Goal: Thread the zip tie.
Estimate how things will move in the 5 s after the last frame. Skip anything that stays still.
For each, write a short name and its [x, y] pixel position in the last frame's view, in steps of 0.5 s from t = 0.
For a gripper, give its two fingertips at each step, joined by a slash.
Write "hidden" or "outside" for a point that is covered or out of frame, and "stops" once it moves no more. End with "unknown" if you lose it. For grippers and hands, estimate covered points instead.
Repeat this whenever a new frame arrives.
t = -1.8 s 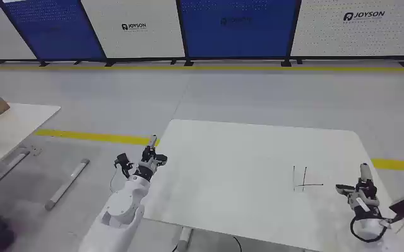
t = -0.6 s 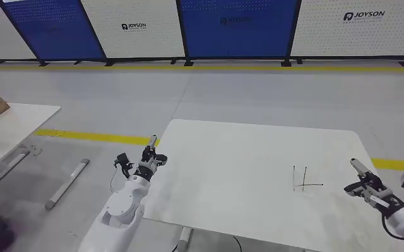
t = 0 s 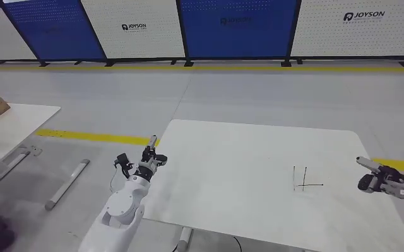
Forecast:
robot's right gripper: [358, 158]/[358, 182] [332, 155]/[346, 178] [330, 160]/[338, 175] [325, 165]/[331, 177] [321, 173]/[327, 183] [322, 172]/[332, 187] [315, 174]/[326, 188] [315, 172]/[325, 187] [313, 173]/[325, 188] [317, 177]/[324, 188] [317, 179]/[322, 187]

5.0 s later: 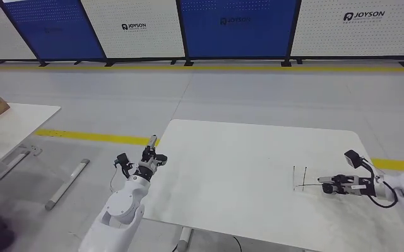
black zip tie: [309, 185] [310, 185] [309, 184] [303, 182] [297, 181] [276, 170] [266, 159] [260, 153] [251, 155] [241, 157] [236, 161]
robot's left gripper: [162, 156]/[154, 134] [162, 156]/[154, 134] [162, 156]/[154, 134] [162, 156]/[154, 134] [162, 156]/[154, 134] [162, 156]/[154, 134] [180, 156]/[176, 136] [195, 167]/[198, 146] [219, 182]/[224, 165] [222, 180]/[225, 162] [229, 173]/[227, 152]
robot's right gripper: [317, 179]/[322, 187] [320, 182]/[320, 184] [321, 183]/[321, 183] [326, 171]/[326, 172] [316, 179]/[316, 179] [275, 166]/[275, 166] [282, 153]/[282, 153] [277, 152]/[277, 152] [254, 154]/[254, 154] [249, 156]/[249, 156] [244, 161]/[244, 161]

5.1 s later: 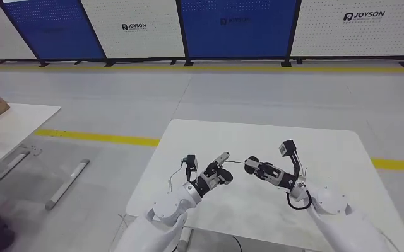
black zip tie: [236, 162] [235, 162] [235, 162] [235, 162] [235, 163] [235, 162] [235, 162] [235, 163] [235, 164] [228, 162] [221, 160]
robot's left gripper: [229, 173]/[227, 152] [234, 170]/[227, 147] [233, 167]/[229, 146] [236, 158]/[235, 154] [238, 158]/[238, 157] [235, 170]/[232, 153] [235, 168]/[232, 153] [236, 159]/[236, 159] [236, 160]/[236, 160] [228, 157]/[228, 157] [227, 157]/[227, 157]
robot's right gripper: [244, 161]/[244, 161] [244, 161]/[244, 161] [244, 161]/[244, 161] [244, 161]/[244, 161] [244, 161]/[244, 161] [244, 161]/[244, 161] [244, 161]/[244, 161] [244, 161]/[244, 161] [244, 162]/[243, 162] [272, 149]/[267, 162] [274, 148]/[269, 162]

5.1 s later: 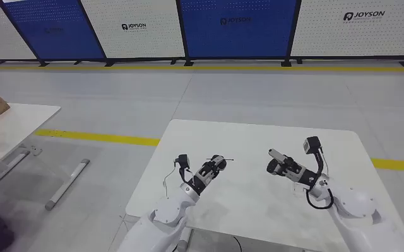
black zip tie: [220, 159] [220, 163] [221, 163] [218, 156] [212, 149] [216, 156] [217, 161] [216, 155] [214, 149] [218, 151] [220, 162]
robot's left gripper: [223, 156]/[223, 155] [223, 160]/[223, 159] [223, 160]/[223, 159] [222, 152]/[222, 152] [215, 144]/[215, 144] [219, 153]/[219, 152] [220, 158]/[220, 158] [221, 151]/[221, 150] [217, 140]/[217, 139] [221, 144]/[221, 144] [225, 160]/[225, 160]
robot's right gripper: [270, 151]/[268, 164] [275, 165]/[280, 177] stops

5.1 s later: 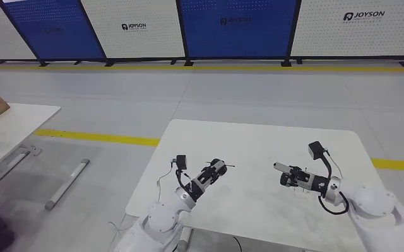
black zip tie: [220, 164] [226, 171] stops
robot's left gripper: [224, 160]/[224, 160] [229, 167]/[229, 167] stops
robot's right gripper: [275, 165]/[280, 177] [275, 165]/[280, 177] [274, 170]/[284, 180] [291, 170]/[303, 176] [295, 159]/[317, 167] [297, 163]/[327, 170] [287, 174]/[318, 175] [287, 168]/[316, 173] [292, 169]/[325, 178] [294, 161]/[329, 171] [290, 166]/[323, 173]

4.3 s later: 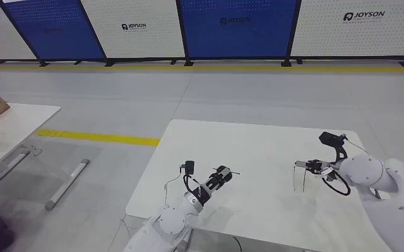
robot's right gripper: [295, 163]/[328, 174] [295, 161]/[329, 171] [289, 170]/[322, 175] [286, 174]/[316, 178] [288, 170]/[318, 178] [285, 171]/[315, 179] [288, 170]/[311, 177] [295, 172]/[313, 179] [296, 173]/[312, 180] [296, 177]/[307, 182] [297, 178]/[304, 181]

